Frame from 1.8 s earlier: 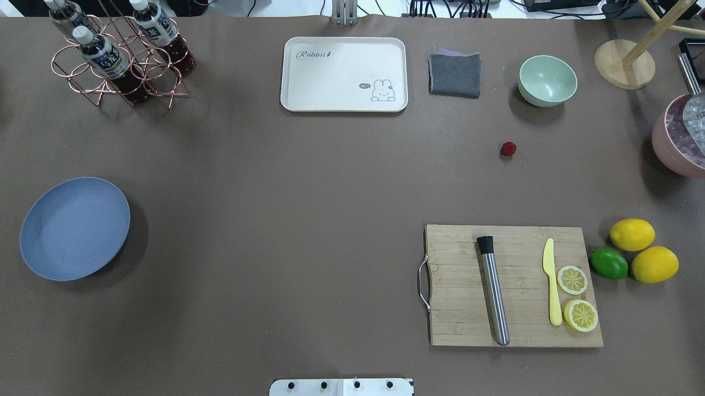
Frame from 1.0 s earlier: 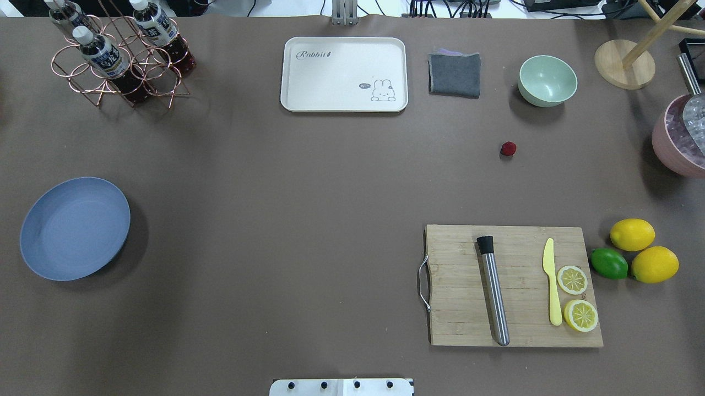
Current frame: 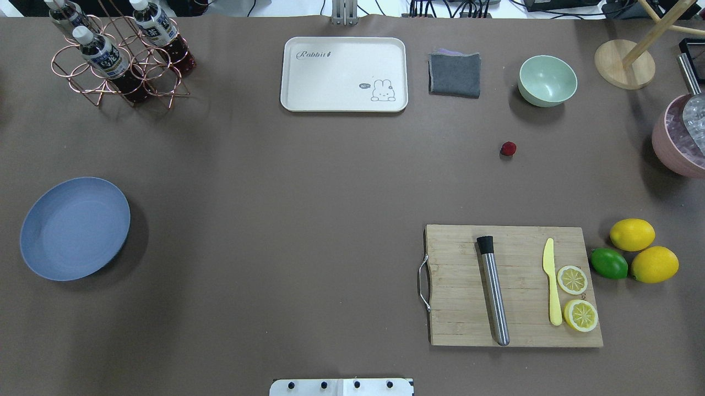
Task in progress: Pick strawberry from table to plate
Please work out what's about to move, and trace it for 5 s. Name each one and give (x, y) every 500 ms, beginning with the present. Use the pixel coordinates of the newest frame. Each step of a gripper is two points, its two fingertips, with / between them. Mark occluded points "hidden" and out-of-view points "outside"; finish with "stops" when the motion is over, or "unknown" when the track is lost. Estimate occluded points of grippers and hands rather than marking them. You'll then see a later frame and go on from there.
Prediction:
blue plate: (75, 228) (75, 228) (75, 228) (75, 228) (77, 228) (92, 231) (131, 222) (209, 195) (267, 203) (324, 210) (356, 215)
robot's left gripper: outside outside outside outside (21, 216)/(53, 222) (47, 220)/(57, 222) (90, 206)/(91, 206) (205, 190)/(206, 190) (283, 202)/(284, 202) (304, 218)/(305, 218) (302, 219)/(305, 219)
robot's right gripper: outside outside outside outside outside outside outside outside (682, 138)/outside (552, 139)/(588, 137) (499, 140)/(532, 137)

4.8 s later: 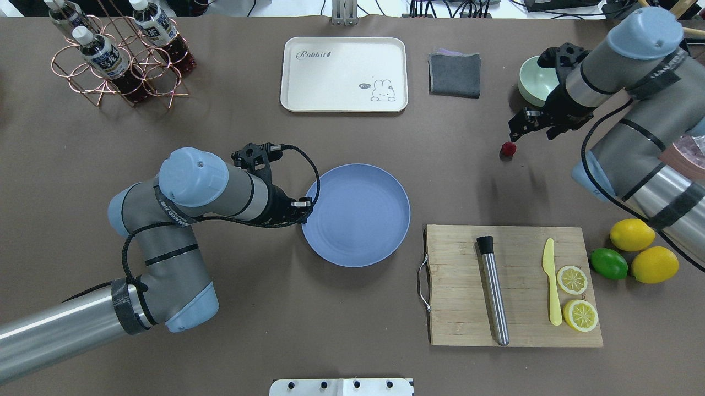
red strawberry: (508, 148) (508, 148) (508, 148) (507, 148) (467, 146) (386, 188) (360, 208) stops
robot's left gripper: (304, 219)/(305, 219) (293, 219)/(313, 216) (284, 218)/(318, 211) (280, 216)/(315, 210) (236, 194)/(270, 188) (142, 157)/(176, 157) (102, 142)/(136, 144) (89, 141)/(126, 142) outside/(38, 111) outside outside
robot's right gripper: (514, 140)/(549, 137) (496, 143)/(527, 139) (498, 150)/(518, 147) (499, 149)/(514, 147) (461, 144)/(474, 144) (378, 190)/(391, 191) (344, 211)/(363, 213) (367, 185)/(411, 193) (514, 132)/(562, 131) outside outside

